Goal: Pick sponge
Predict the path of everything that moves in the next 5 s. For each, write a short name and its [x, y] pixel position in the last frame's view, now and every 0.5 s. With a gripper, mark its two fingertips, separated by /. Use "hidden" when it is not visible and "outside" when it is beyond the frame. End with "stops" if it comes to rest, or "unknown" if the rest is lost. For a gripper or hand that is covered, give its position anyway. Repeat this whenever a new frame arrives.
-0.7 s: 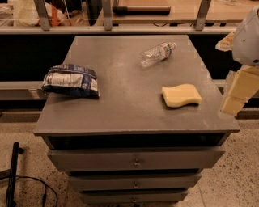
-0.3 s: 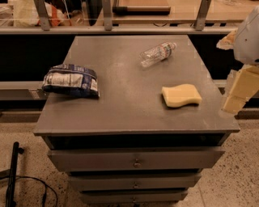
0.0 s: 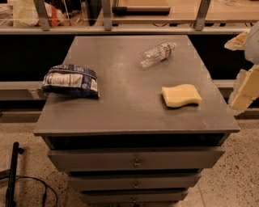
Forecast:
yellow sponge: [181, 96] [181, 96] [181, 96] [181, 96] [181, 96] [181, 96] [181, 96] [181, 96] [181, 96] [182, 93] [184, 84]
robot gripper: [225, 46]/[231, 113] [217, 54]/[232, 110] [207, 60]/[228, 108] [201, 64]/[221, 110] [195, 67]/[215, 112] [189, 68]/[209, 114] [184, 70]/[203, 116] [178, 73]/[195, 115] [172, 76]/[186, 114] [172, 82]/[180, 105] [174, 75]/[180, 95]

